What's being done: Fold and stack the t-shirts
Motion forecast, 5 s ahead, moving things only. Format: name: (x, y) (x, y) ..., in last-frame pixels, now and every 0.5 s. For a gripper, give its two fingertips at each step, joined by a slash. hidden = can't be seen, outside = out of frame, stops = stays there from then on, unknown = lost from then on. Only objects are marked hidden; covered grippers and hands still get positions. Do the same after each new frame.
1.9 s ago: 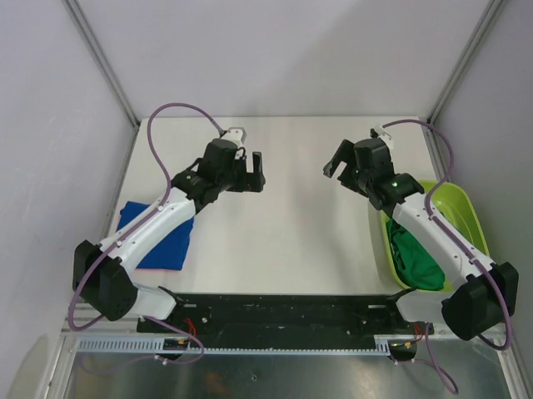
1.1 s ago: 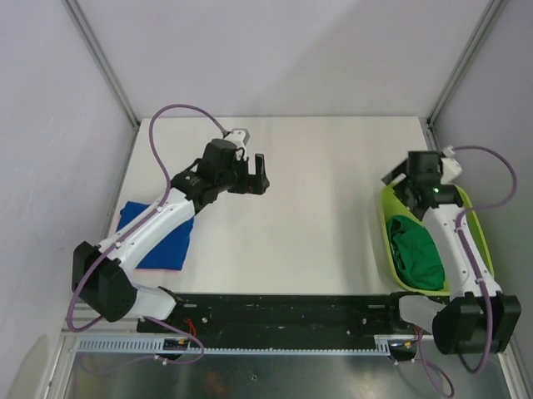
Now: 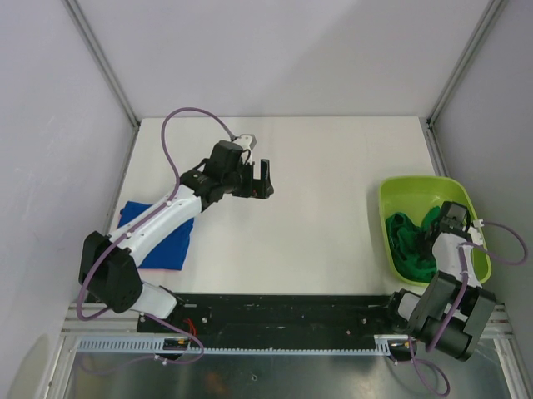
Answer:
green t-shirt: (414, 244) (407, 221) (385, 150) (344, 102) (305, 160) (298, 168) (297, 168) (297, 168) (296, 168) (301, 166) (319, 155)
robot's left gripper: (246, 187)/(272, 190) (246, 187)/(271, 190) (242, 185)/(267, 187) (239, 185)/(265, 186) (238, 187)/(263, 188) (241, 195)/(266, 194) (231, 198)/(254, 191) (240, 206)/(256, 202) (241, 204)/(257, 200) (244, 201)/(260, 197) (271, 203)/(287, 200)
robot's right gripper: (419, 248)/(419, 249) (433, 201)/(434, 201) (419, 95)/(419, 95) (358, 36)/(358, 36) (305, 110)/(324, 119) (323, 149)/(345, 159) (280, 200)/(295, 203) (285, 195)/(298, 199) (284, 189)/(294, 192) (304, 179)/(304, 179) (349, 130)/(349, 130)

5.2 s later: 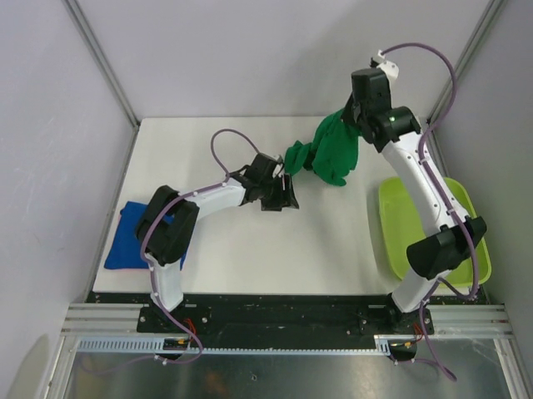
green t-shirt: (328, 150) (331, 136) (331, 140) (333, 142) (334, 145) (332, 148) (324, 148) (301, 140) (291, 148) (284, 161) (281, 169)
robot's left gripper: (282, 209)/(297, 206) (288, 205)/(302, 202) (299, 200)/(312, 199) (312, 203)/(324, 204) (309, 205)/(321, 206) (314, 204)/(314, 204) (239, 140)/(239, 140) (208, 104)/(208, 104) (198, 34)/(198, 34) (198, 146)/(198, 146) (208, 197)/(208, 197)
robot's right gripper: (349, 112)/(349, 112) (342, 77)/(342, 77) (343, 80)/(343, 80) (344, 85)/(344, 85) (343, 88)/(343, 88) (343, 93)/(343, 93) (375, 112)/(375, 112) (377, 99)/(377, 99) (362, 45)/(362, 45) (339, 127)/(349, 134) (319, 183)/(337, 189)

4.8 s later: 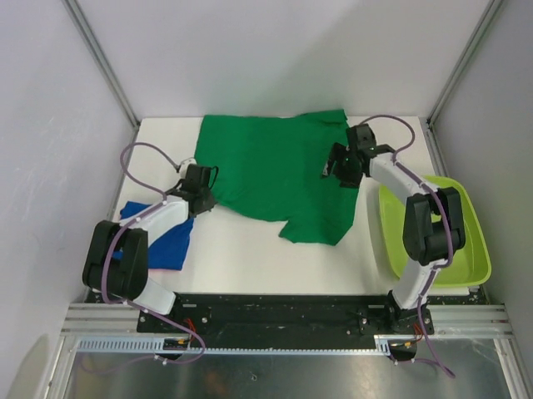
robot's left gripper: (207, 203)/(207, 203) (208, 194)/(208, 194) (202, 198)/(209, 195) (201, 199)/(209, 196) (204, 208)/(209, 206) (202, 216)/(202, 216) (213, 213)/(213, 213) (205, 211)/(208, 210) (200, 224)/(205, 222) (203, 225)/(205, 224) (193, 206)/(194, 206)
robot's right gripper: (322, 177)/(340, 185) (330, 211)/(342, 215) (336, 220)/(339, 221) (351, 218)/(352, 219) (361, 215)/(363, 216) (360, 208)/(362, 209) (360, 208)/(361, 209) stops

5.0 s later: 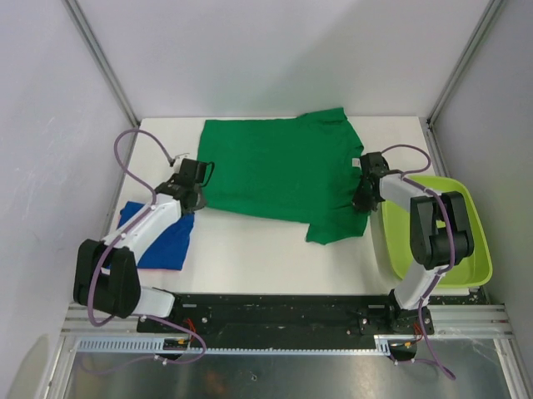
robot's left gripper: (191, 205)/(194, 204) (197, 214)/(199, 213) (196, 226)/(203, 223) (194, 230)/(201, 226) (197, 222)/(197, 222) (192, 195)/(192, 195) (186, 193)/(186, 193) (187, 194)/(187, 194) (187, 199)/(187, 199) (187, 206)/(187, 206) (198, 171)/(198, 171)
robot's right gripper: (357, 210)/(358, 210) (360, 210)/(361, 211) (352, 201)/(360, 204) (344, 216)/(353, 218) (346, 216)/(354, 218) (351, 221)/(360, 224) (351, 224)/(361, 228) (352, 222)/(360, 225) (361, 217)/(361, 217) (370, 215)/(370, 215) (363, 181)/(363, 181)

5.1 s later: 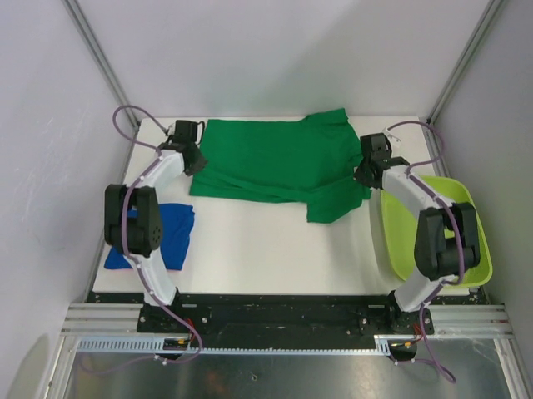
robot's left gripper: (199, 169)/(199, 169) (202, 159)/(202, 159) (199, 158)/(208, 154) (202, 159)/(208, 156) (205, 159)/(210, 156) (207, 159)/(209, 158) (206, 166)/(206, 166) (189, 173)/(189, 173) (186, 192)/(186, 192) (194, 178)/(194, 178) (196, 169)/(196, 169)
robot's right gripper: (362, 180)/(362, 180) (366, 171)/(366, 171) (362, 172)/(362, 172) (362, 172)/(362, 172) (363, 172)/(363, 172) (363, 171)/(363, 171) (364, 172)/(364, 172) (369, 167)/(369, 167) (368, 190)/(368, 190) (362, 191)/(362, 191) (364, 178)/(364, 178)

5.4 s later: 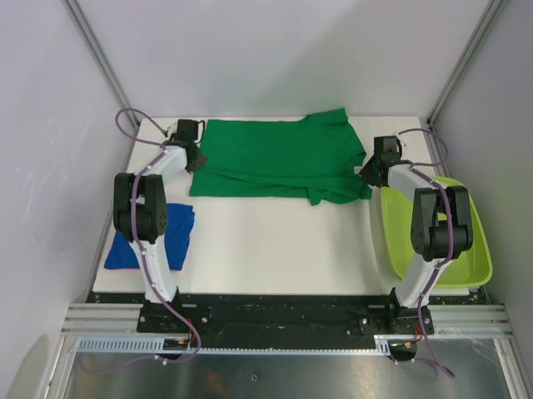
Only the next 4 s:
robot's left gripper: (198, 167)/(198, 167) (199, 167)/(199, 167) (195, 171)/(204, 165) (205, 165)/(217, 158) (272, 188)/(282, 186) (302, 203)/(312, 202) (310, 202)/(318, 200) (318, 198)/(318, 198) (321, 193)/(321, 193)
robot's right gripper: (364, 178)/(364, 178) (362, 177)/(362, 177) (354, 170)/(367, 180) (347, 172)/(360, 180) (353, 199)/(360, 203) (352, 200)/(360, 204) (352, 200)/(356, 202) stops

